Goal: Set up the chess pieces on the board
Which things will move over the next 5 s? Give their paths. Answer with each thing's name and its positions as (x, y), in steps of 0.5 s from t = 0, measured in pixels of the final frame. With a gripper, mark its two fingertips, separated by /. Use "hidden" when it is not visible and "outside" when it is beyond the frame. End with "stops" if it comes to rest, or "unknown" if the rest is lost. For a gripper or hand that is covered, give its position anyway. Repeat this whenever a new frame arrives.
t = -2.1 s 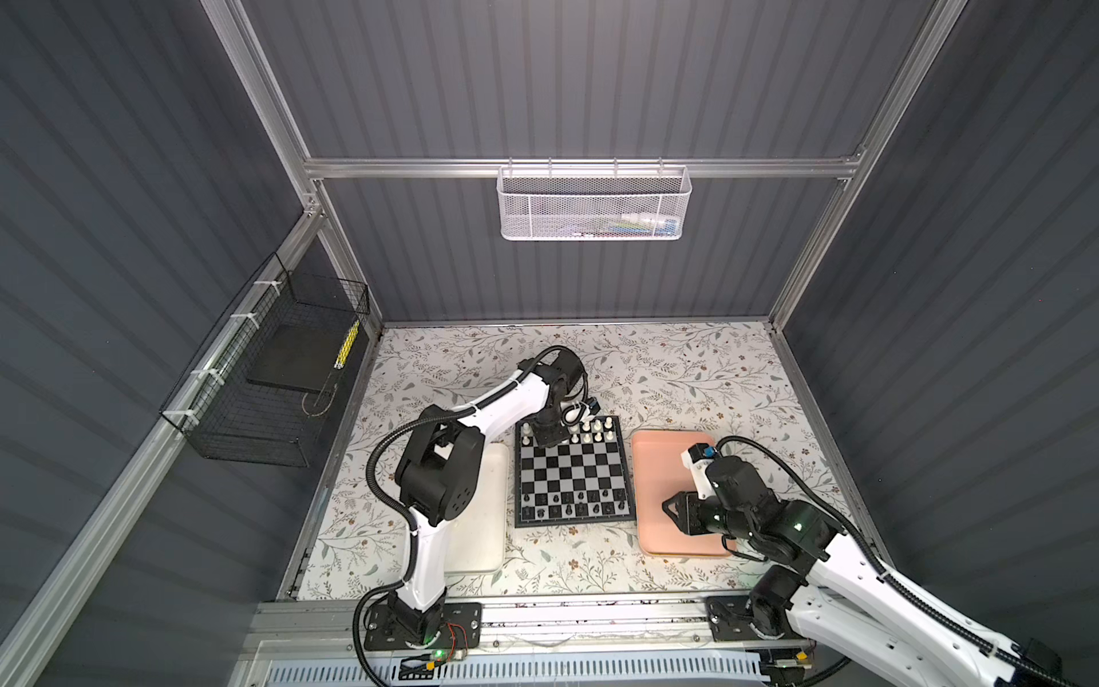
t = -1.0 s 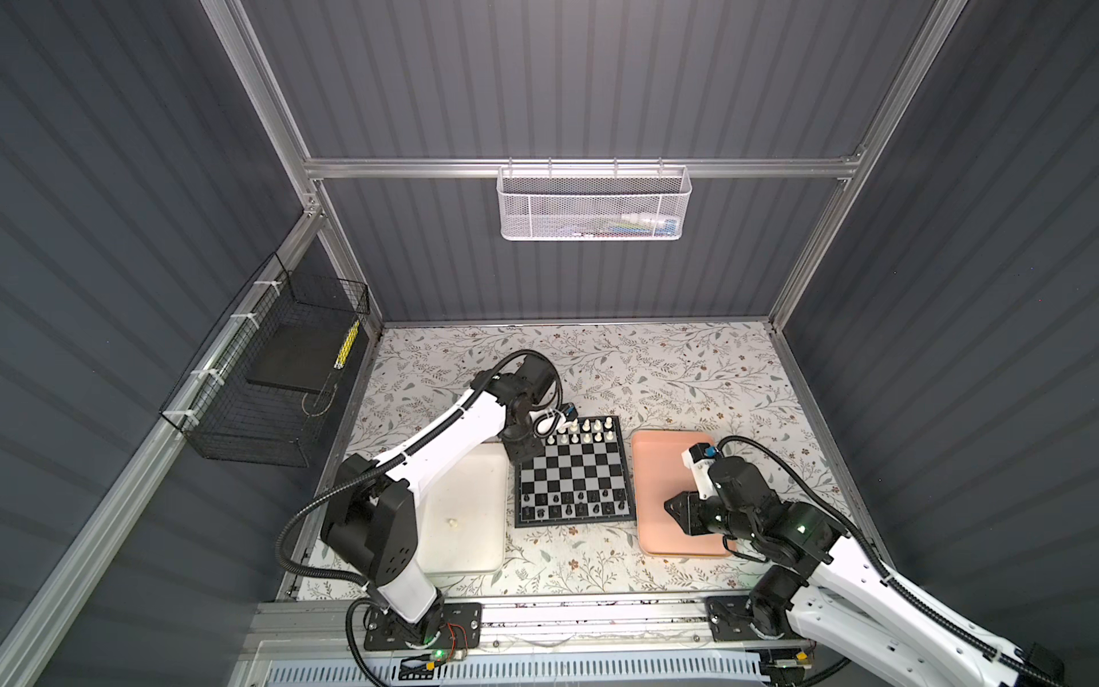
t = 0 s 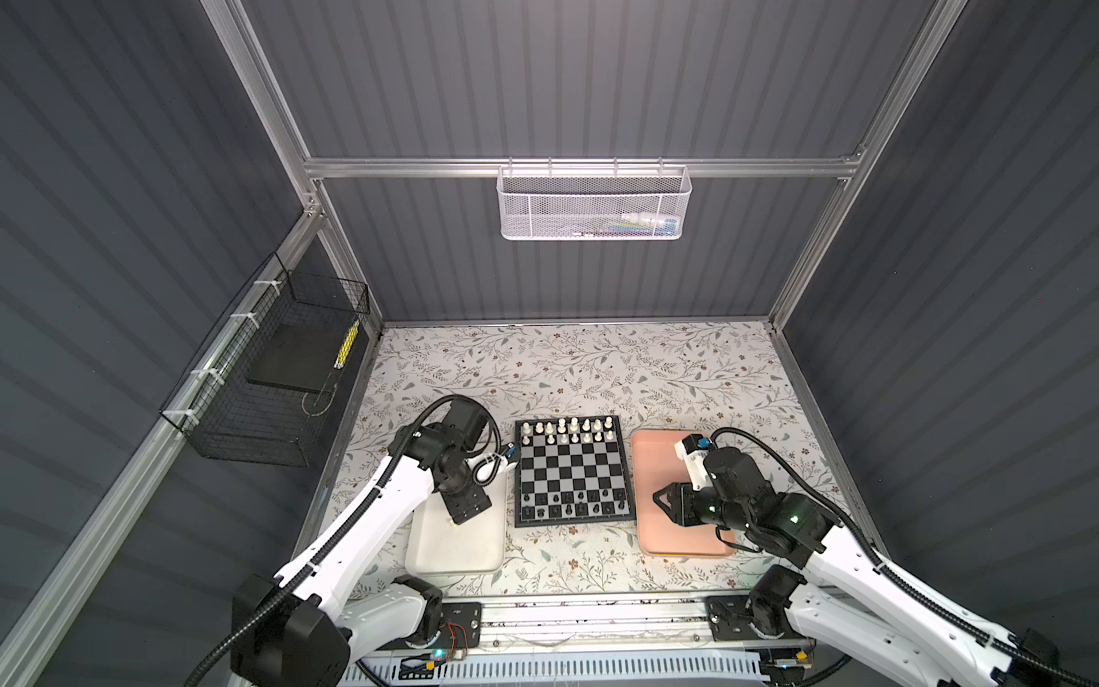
left gripper: (464, 512)/(472, 507) (452, 539)/(460, 534) (452, 534)/(460, 529) (450, 526)/(459, 520) stops

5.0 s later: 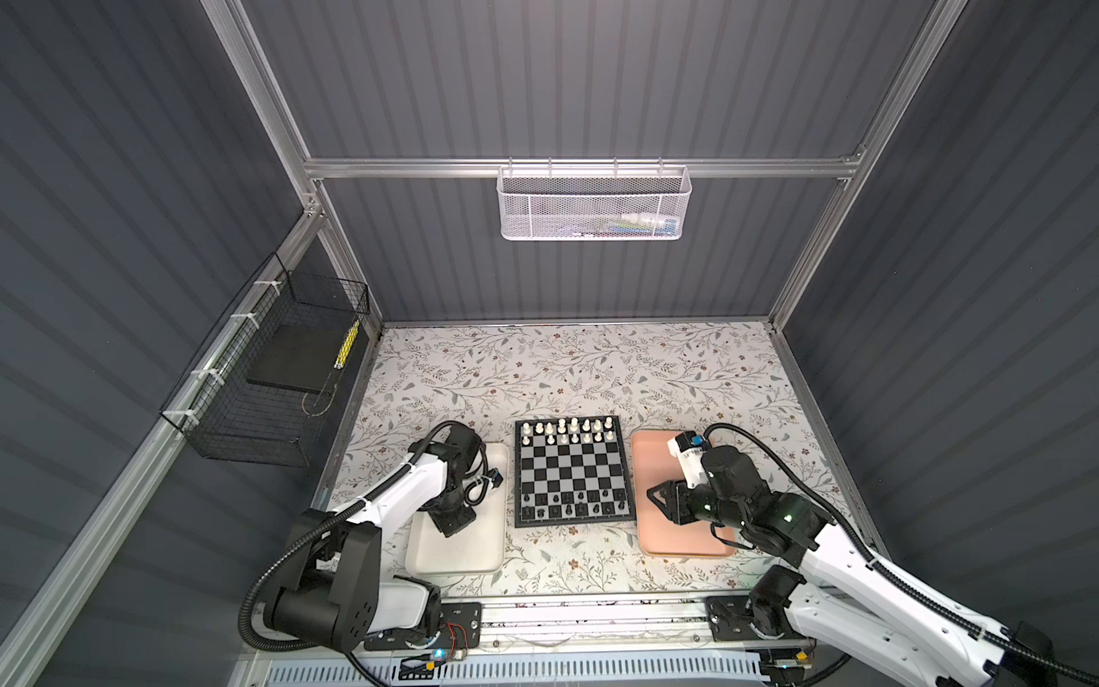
left gripper: (450, 522)/(455, 519) (450, 518)/(456, 514) (449, 516)/(457, 511) (449, 516)/(457, 511) (450, 515)/(459, 510) (450, 520)/(459, 515) (448, 520)/(457, 515) (448, 520)/(457, 515) (449, 520)/(456, 517) (452, 515)/(457, 512) (458, 497)/(464, 494)

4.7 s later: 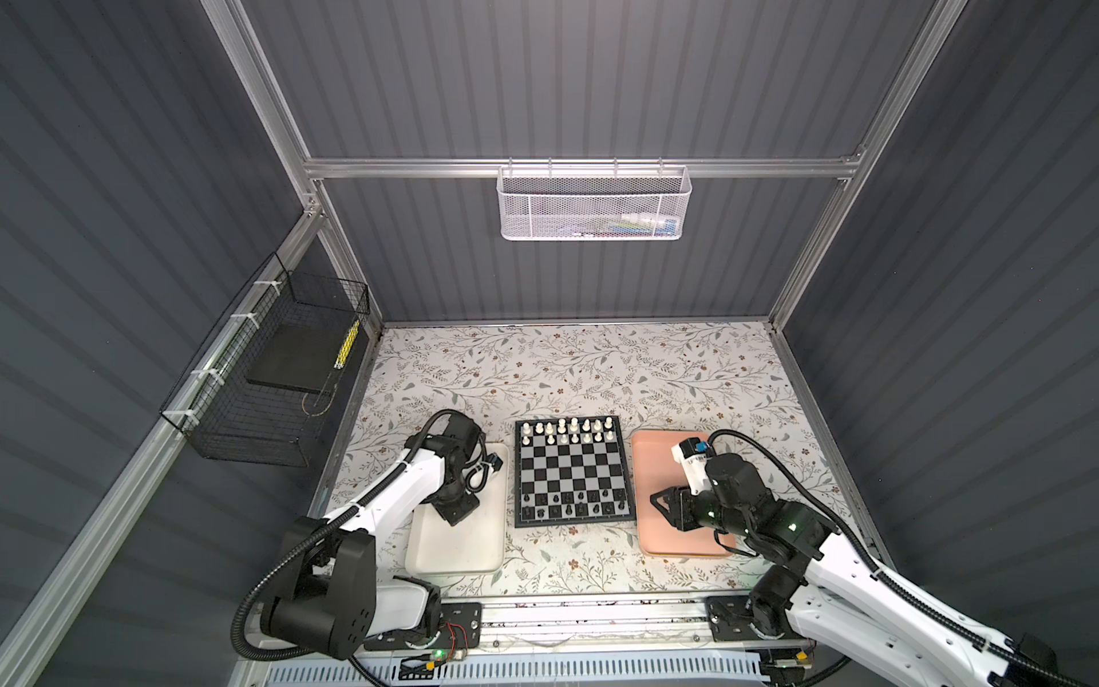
left gripper: (453, 512)/(459, 508) (462, 487)/(467, 484) (486, 466)/(491, 463) (519, 450)/(524, 446) (536, 442)/(542, 439) stops

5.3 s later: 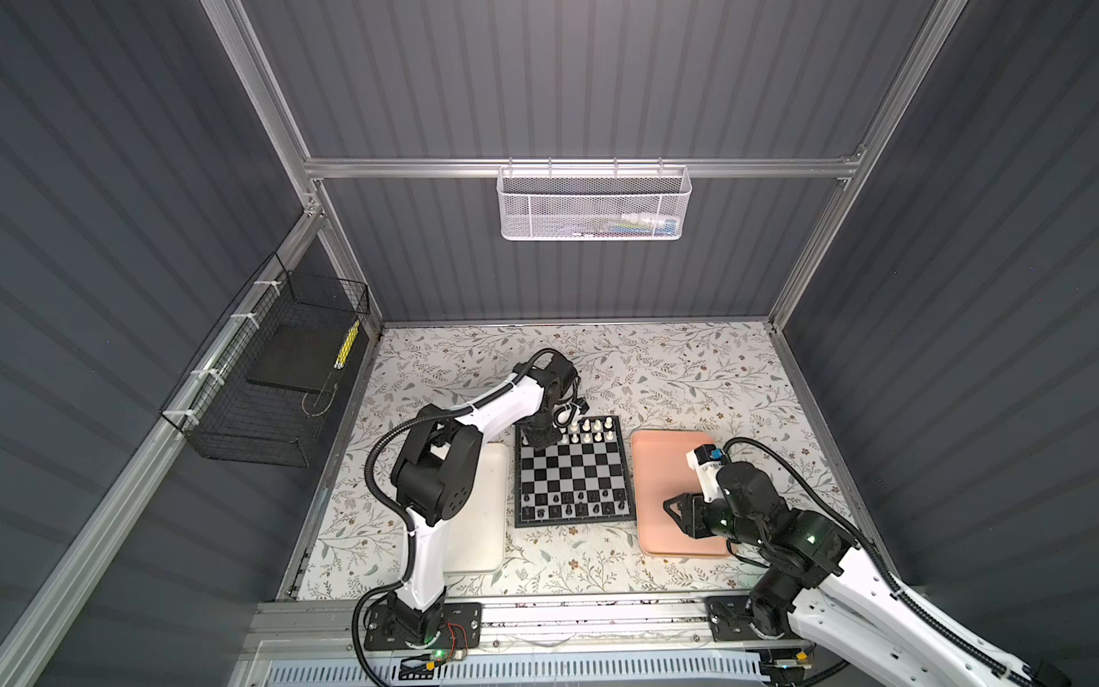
left gripper: (538, 441)/(543, 438) (536, 443)/(544, 438) (536, 441)/(544, 436) (529, 438)/(538, 433) (508, 433)/(519, 427) (489, 431)/(499, 420) (471, 436)/(476, 413) (449, 441)/(454, 416) (451, 440)/(458, 418) stops
right gripper: (665, 507)/(663, 502) (665, 507)/(663, 502) (665, 507)/(663, 502) (661, 499)/(658, 490) (654, 469)/(646, 445) (667, 445)/(659, 411) (719, 446)/(726, 415) (729, 453)/(739, 425) (728, 443)/(738, 408) (722, 447)/(730, 411) (719, 440)/(724, 405)

